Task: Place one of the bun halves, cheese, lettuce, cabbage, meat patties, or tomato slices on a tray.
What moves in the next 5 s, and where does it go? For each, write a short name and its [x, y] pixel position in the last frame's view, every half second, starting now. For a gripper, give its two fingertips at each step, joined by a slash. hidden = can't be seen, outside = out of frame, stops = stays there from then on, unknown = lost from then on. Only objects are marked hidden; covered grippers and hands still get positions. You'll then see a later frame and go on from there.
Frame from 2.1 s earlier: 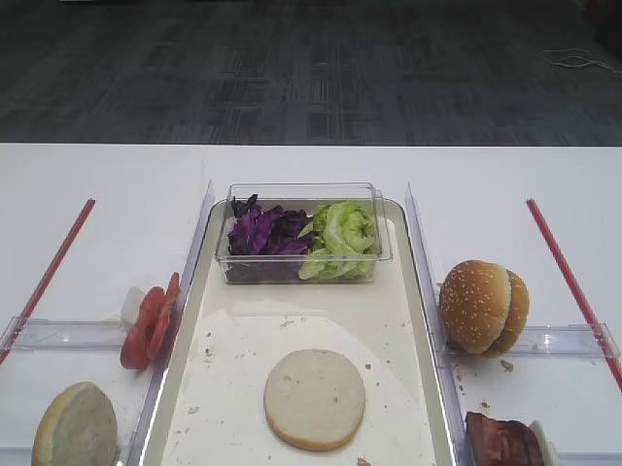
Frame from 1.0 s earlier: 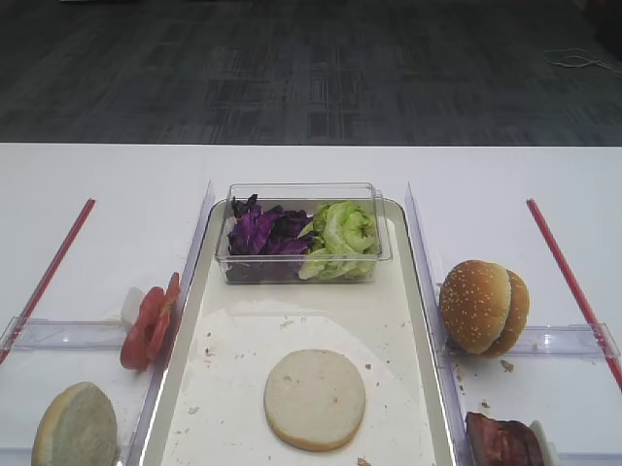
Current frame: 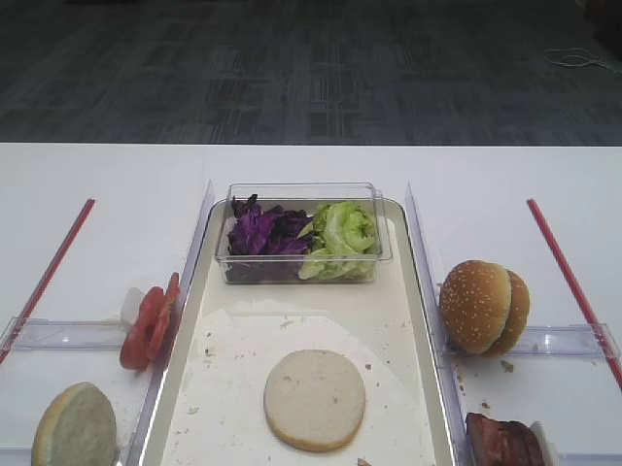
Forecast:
robot's right gripper: outside [586, 62]/outside [582, 71]/[619, 77] [544, 84]/[582, 88] [390, 142]/[423, 143] [321, 172]/[352, 172] [317, 212]/[346, 210] [318, 225]/[347, 223] [320, 239]/[348, 237] [324, 243]/[350, 240] [333, 247]/[342, 246]

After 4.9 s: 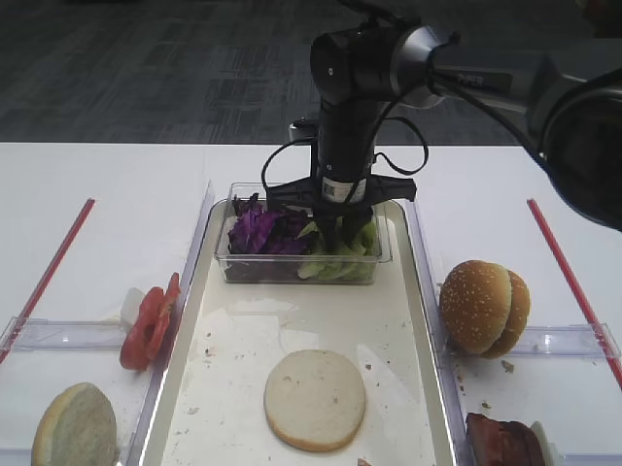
green lettuce leaf: [333, 247] [333, 246] [333, 241] [331, 226] [333, 204] [329, 191] [322, 174] [316, 232] [311, 304] [306, 374] [305, 379]
robot's right gripper: [331, 247]/[344, 245] [336, 246]/[339, 246] [336, 241]/[338, 240] [334, 216]/[336, 216] [333, 191]/[335, 190] [325, 190]/[328, 190] [320, 171]/[322, 171] [317, 202]/[320, 202] [317, 316]/[319, 315] [299, 366]/[302, 365] [296, 369]/[299, 368]

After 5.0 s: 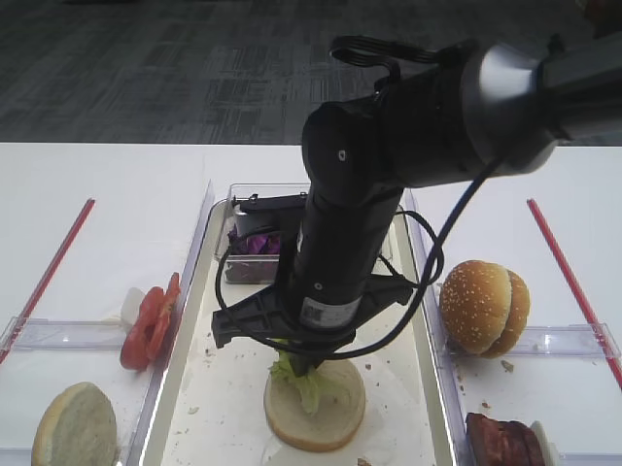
green lettuce leaf: [305, 379] [314, 389] [315, 387] stops
robot's right gripper: [296, 369]/[299, 368] [303, 382]/[306, 381] [286, 393]/[327, 379] [279, 398]/[340, 377] [259, 260]/[321, 243] [297, 143]/[358, 139] [385, 113]/[443, 112] [520, 89]/[573, 91] [556, 88]/[609, 87] [556, 86]/[606, 86] [603, 112]/outside

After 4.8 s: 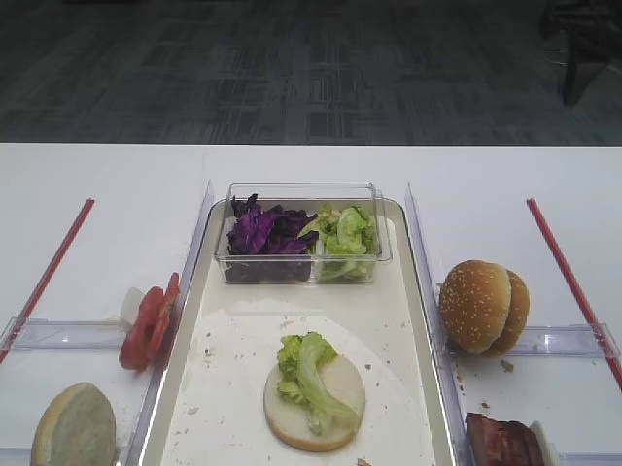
robot's right gripper: [581, 99]/outside outside outside stops

